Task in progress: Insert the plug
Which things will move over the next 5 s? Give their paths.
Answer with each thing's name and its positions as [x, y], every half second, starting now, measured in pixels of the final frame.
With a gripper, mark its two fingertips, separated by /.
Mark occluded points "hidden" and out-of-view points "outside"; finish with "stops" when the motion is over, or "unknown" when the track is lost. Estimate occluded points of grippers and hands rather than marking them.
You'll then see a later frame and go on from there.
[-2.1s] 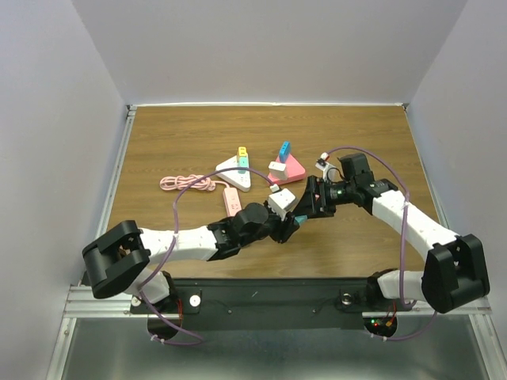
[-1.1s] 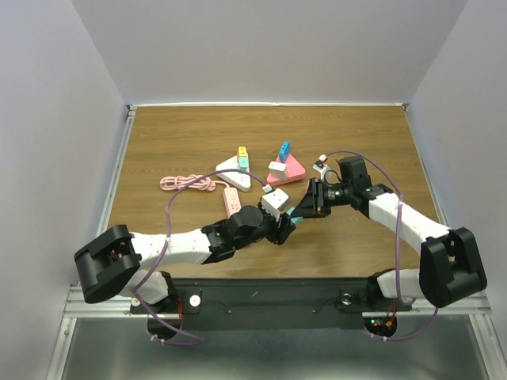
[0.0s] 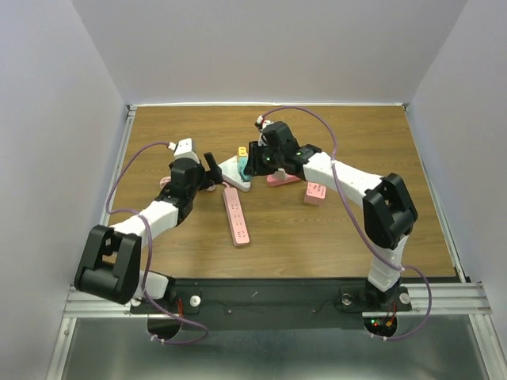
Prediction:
robot's left gripper: [197, 174]/[219, 169] [206, 166]/[227, 161] [211, 168]/[230, 164] [213, 169]/[230, 165] [215, 170]/[228, 167] stops

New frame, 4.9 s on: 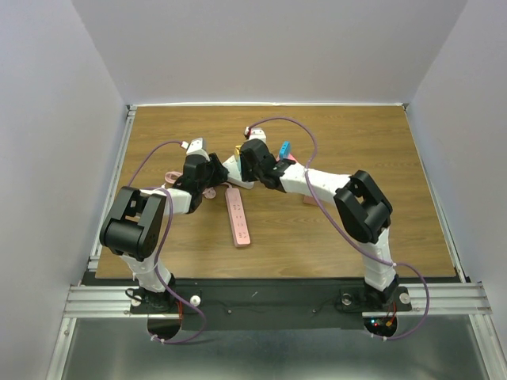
pink cube adapter: [314, 192] [314, 192] [314, 192] [314, 192] [314, 192] [314, 192] [314, 193] [314, 193] hidden [313, 164] [314, 165]
robot's left gripper: [216, 173]/[228, 171] [217, 173]/[227, 170] [213, 173]/[229, 170] [217, 159]/[240, 156] [294, 174]/[317, 179] [299, 180]/[321, 186] [306, 180]/[328, 186] [305, 186]/[326, 194] [299, 189]/[315, 198] [308, 152]/[323, 168] [307, 156]/[321, 173]
robot's right gripper: [242, 174]/[249, 173] [241, 174]/[248, 173] [242, 181]/[266, 176] [293, 160]/[320, 161] [363, 158]/[386, 172] [356, 166]/[378, 179] [354, 167]/[376, 179] [353, 169]/[375, 181] [344, 167]/[362, 180] [330, 156]/[337, 172] [330, 149]/[324, 167]

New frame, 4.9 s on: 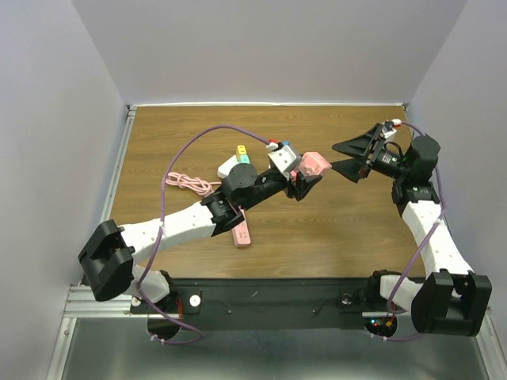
pink cube adapter: [314, 165] [314, 161] [318, 159] [316, 157] [315, 155] [314, 158] [315, 159] [318, 159] [317, 159] [312, 156] [302, 170]
robot's left gripper: [307, 157]/[321, 175] [310, 152]/[323, 172] [313, 150]/[326, 171] [309, 146]/[321, 167] [307, 146]/[319, 166] [307, 149]/[317, 169] [309, 149]/[318, 169] [313, 150]/[321, 170] [305, 149]/[318, 173] [263, 166]/[282, 180] [229, 191]/[253, 190]
robot's right gripper: [332, 147]/[328, 164] [319, 152]/[313, 170] [319, 148]/[311, 164] [318, 147]/[311, 163] [317, 146]/[310, 162] [316, 149]/[310, 165] [316, 148]/[309, 166] [315, 153]/[309, 169] [314, 153]/[308, 168] [307, 148]/[305, 157] [297, 166]/[303, 164]

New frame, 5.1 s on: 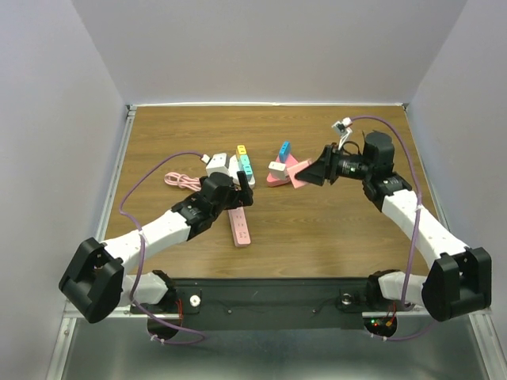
teal plug adapter: [247, 172] [247, 172] [251, 168] [258, 161] stops
pink cube adapter: [300, 174] [288, 192] [279, 203] [284, 197] [294, 198] [299, 200] [297, 202] [302, 200] [302, 207] [302, 212] [300, 218]
pink power strip: [237, 217] [237, 217] [244, 211] [255, 203] [257, 206] [258, 206] [261, 223] [285, 237] stops
white triangular socket block: [238, 171] [238, 171] [241, 168] [249, 161] stops
bundled pink cord: [191, 182] [191, 182] [196, 181] [207, 176] [208, 177] [212, 176] [233, 177] [271, 190] stops
robot's left gripper: [227, 194]/[251, 192] [226, 206]/[246, 202] [233, 206]/[243, 204] [240, 200]/[257, 197] [247, 214]/[268, 212] [250, 213]/[263, 213] [254, 226]/[268, 230] [277, 240]/[287, 249] [278, 237]/[295, 249] [267, 238]/[286, 247] [272, 243]/[281, 246]
robot's right gripper: [295, 175]/[301, 171] [282, 197]/[288, 190] [273, 208]/[279, 200] [277, 200]/[288, 193] [285, 200]/[299, 195] [288, 204]/[302, 199] [290, 203]/[304, 198] [293, 200]/[307, 193] [294, 210]/[307, 204] [294, 219]/[307, 213] [292, 224]/[305, 217]

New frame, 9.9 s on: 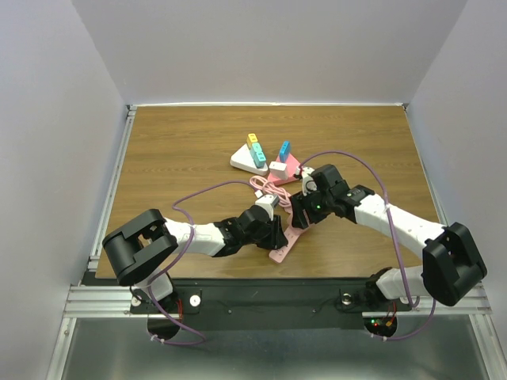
robot's left gripper: [278, 242]/[285, 244] [277, 242]/[284, 243] [276, 240]/[283, 240] [269, 234]/[274, 235] [265, 232]/[265, 232] [249, 234]/[268, 238] [261, 244]/[282, 253] [266, 243]/[287, 254] [272, 247]/[284, 253] [269, 244]/[281, 251] [267, 242]/[278, 249]

